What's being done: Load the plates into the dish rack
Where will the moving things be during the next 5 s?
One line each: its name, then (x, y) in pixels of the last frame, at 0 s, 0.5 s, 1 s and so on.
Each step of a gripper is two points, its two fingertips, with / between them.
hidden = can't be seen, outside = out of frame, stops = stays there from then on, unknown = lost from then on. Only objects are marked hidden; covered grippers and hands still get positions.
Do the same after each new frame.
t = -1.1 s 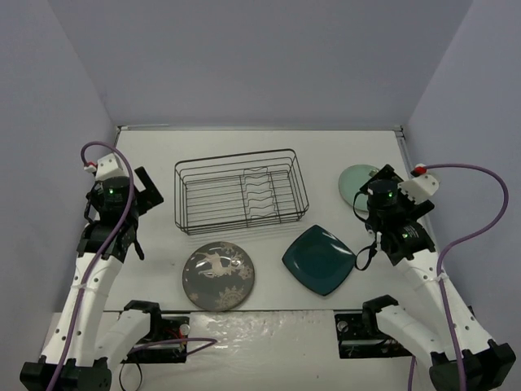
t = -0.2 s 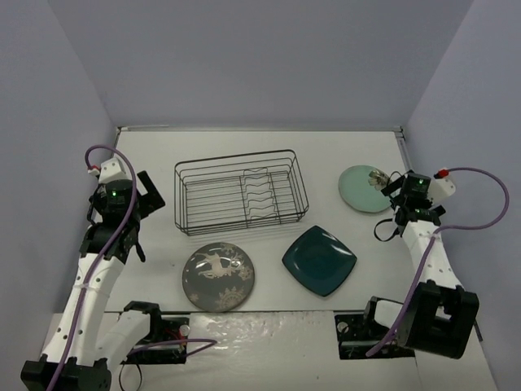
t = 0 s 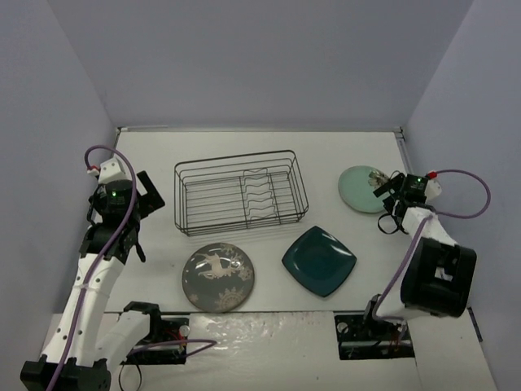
light green flower plate: (366, 188) (366, 188) (366, 188) (365, 187) (361, 182) (351, 164) (329, 148) (293, 130) (281, 145) (264, 155) (257, 158)
robot's left gripper: (122, 207)/(153, 192) (120, 207)/(151, 192) (118, 208)/(149, 193) (116, 209)/(147, 193) (114, 209)/(146, 193) (114, 210)/(145, 193) (112, 211)/(143, 194) (111, 212)/(142, 194) (110, 212)/(141, 195) (109, 214)/(140, 196) (106, 216)/(137, 197)
robot's right gripper: (379, 193)/(397, 216) (377, 188)/(390, 209) (384, 188)/(390, 204) (382, 189)/(386, 201) (381, 198)/(382, 199) (371, 179)/(372, 181) (366, 138)/(368, 139) (306, 109)/(309, 108) (265, 118)/(265, 115) (241, 149)/(240, 146) (240, 151)/(238, 148)

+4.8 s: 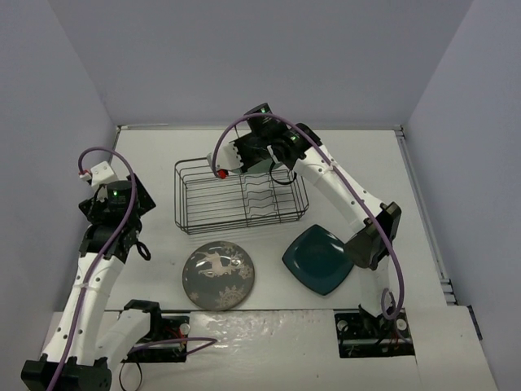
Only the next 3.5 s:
light green flower plate: (258, 159) (256, 157) (256, 162) (256, 167) stops
robot's right gripper: (240, 150)/(239, 148) (241, 149)/(239, 147) (241, 150)/(239, 148) (240, 157)/(239, 154) (240, 159)/(239, 156) (241, 161)/(238, 153) (240, 166)/(235, 152) (239, 176)/(232, 157)

